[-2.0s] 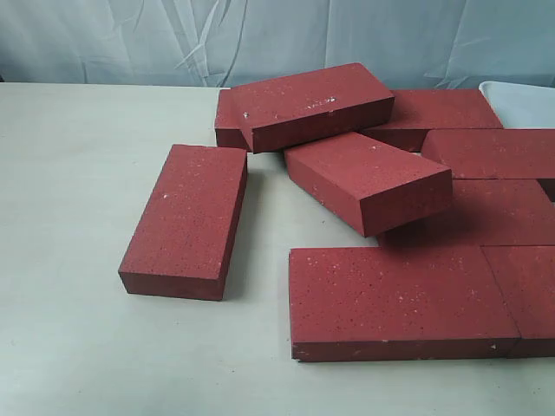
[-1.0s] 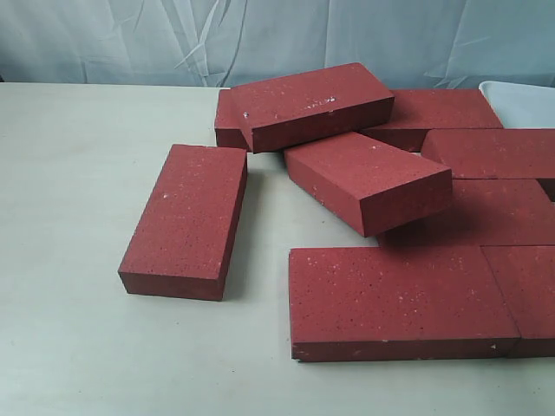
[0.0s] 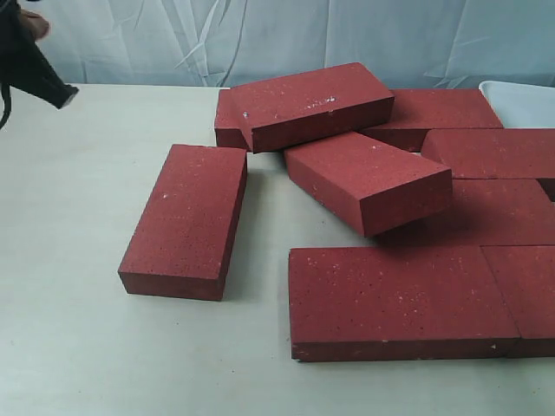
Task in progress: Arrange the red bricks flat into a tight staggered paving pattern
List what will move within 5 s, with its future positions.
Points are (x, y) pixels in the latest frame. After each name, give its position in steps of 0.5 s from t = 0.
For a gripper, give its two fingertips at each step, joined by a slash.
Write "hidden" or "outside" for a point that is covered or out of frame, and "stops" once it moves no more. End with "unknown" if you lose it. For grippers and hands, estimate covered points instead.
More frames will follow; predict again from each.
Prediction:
red brick: (368, 182) (368, 182) (368, 182) (368, 182) (368, 182) (373, 181) (376, 158) (357, 98) (329, 128) (333, 149) (313, 175)
red brick: (311, 107) (311, 107) (311, 107) (311, 107) (311, 107) (311, 105) (308, 100) (294, 90) (287, 94) stops
robot's left gripper: (31, 24)/(31, 25) (112, 109)/(113, 109) (252, 104)/(249, 157) (321, 141)/(309, 189) (326, 148)/(314, 191) (335, 161)/(326, 193) (332, 141)/(326, 167) (306, 96)/(310, 121) (297, 122)/(304, 147) (314, 159)/(318, 176) (280, 175)/(284, 190)

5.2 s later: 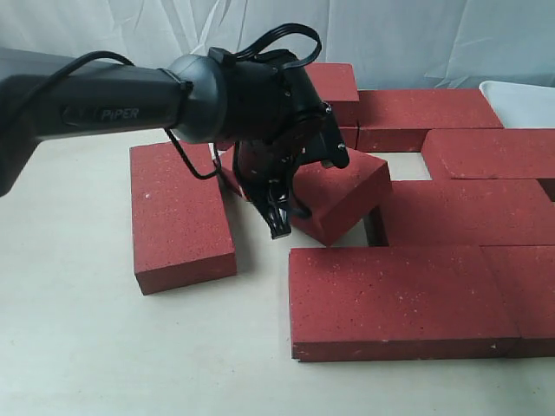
red brick: (305, 185) (302, 188) (300, 190) (300, 190) (302, 187) (301, 170) (289, 152) (286, 159) (278, 163) (259, 164) (260, 166)
red brick with white chip: (180, 214) (180, 214) (179, 213) (179, 213) (179, 213) (179, 214) (174, 215) (168, 212) (154, 201) (128, 194) (120, 197)
robot's left gripper: (251, 184)/(255, 195) (261, 146)/(261, 147) (250, 167)/(236, 208) (267, 145)/(246, 193) (278, 161)/(256, 203) (267, 116)/(259, 148) (289, 155)/(290, 181) (264, 150)/(268, 174) (291, 165)/(295, 185) (238, 111)/(252, 164) (135, 117)/(139, 120)

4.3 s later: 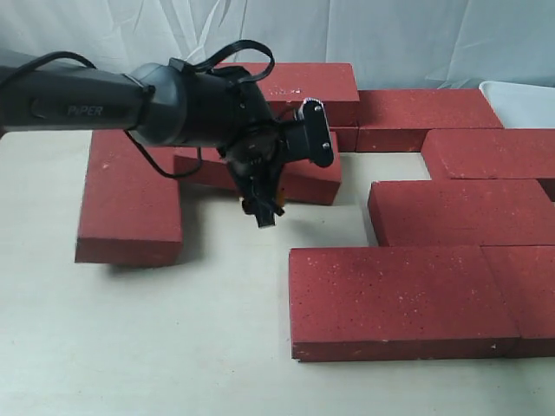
red brick: (258, 164) (260, 165) (261, 167) (262, 168) (266, 168) (273, 168) (282, 168) (290, 168) stops
red brick with white chip: (131, 193) (123, 196) (115, 198) (108, 200) stops
robot's left gripper: (256, 152)/(266, 201) (205, 103)/(224, 140) (107, 137)/(108, 138) (168, 160)/(168, 160) (181, 160)/(181, 160) (173, 163)/(173, 163) (205, 167)/(206, 167) (191, 163)/(204, 172) (202, 125)/(218, 137) (306, 199)/(306, 199) (319, 196)/(319, 196)

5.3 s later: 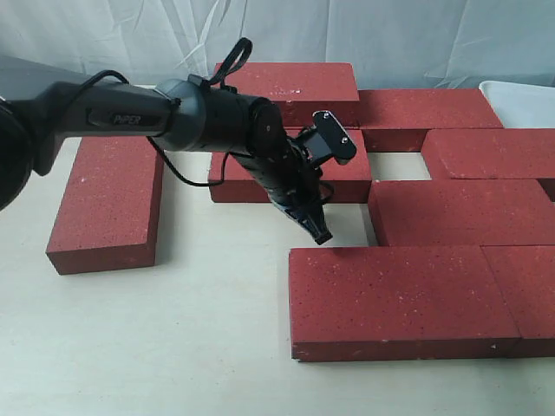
red brick: (290, 166) (290, 166) (290, 166) (302, 166) (330, 166) (359, 166) (364, 166) stops
robot's left gripper: (313, 210)/(316, 215) (228, 159)/(229, 160) (175, 151)/(176, 151) (216, 171)/(217, 171) (261, 172)/(261, 173) (283, 177)/(283, 177) (225, 164)/(256, 188) (104, 97)/(105, 98) (10, 140)/(56, 141) (54, 179)/(89, 178) (80, 176)/(82, 176)

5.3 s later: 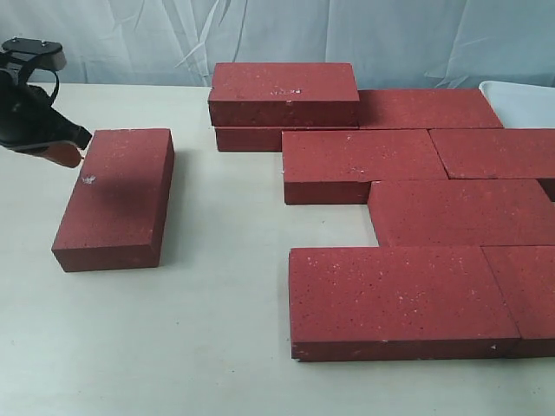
red brick with white chip: (115, 198) (115, 198) (115, 198) (123, 206) (139, 201) (165, 225) (170, 229) (173, 231) (173, 231) (183, 229) (196, 225)
robot's left gripper: (73, 161)/(74, 161) (63, 153)/(112, 158) (77, 169)/(121, 161) (100, 186)/(134, 177) (134, 156)/(147, 168) (192, 178)/(185, 206) (150, 118)/(160, 156) (45, 169)/(46, 169) (55, 226)/(56, 226) (94, 246)/(94, 246) (109, 226)/(109, 226)

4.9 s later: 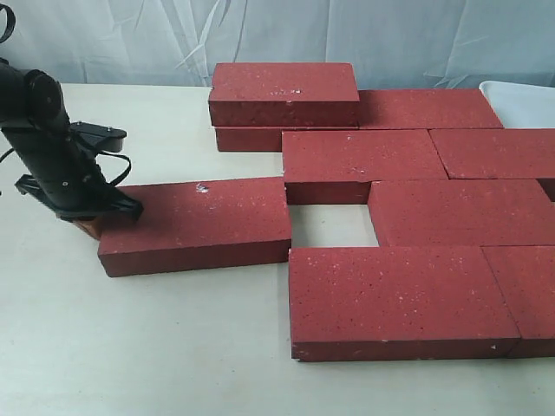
robot's left gripper: (102, 236)/(102, 236) (111, 215)/(111, 216) (59, 171)/(94, 184) (164, 111)/(165, 111) (200, 153)/(201, 154) (211, 174)/(211, 174) (211, 182)/(212, 183) (212, 187)/(212, 187) (218, 187)/(219, 187) (115, 136)/(128, 143) (54, 224)/(55, 224)

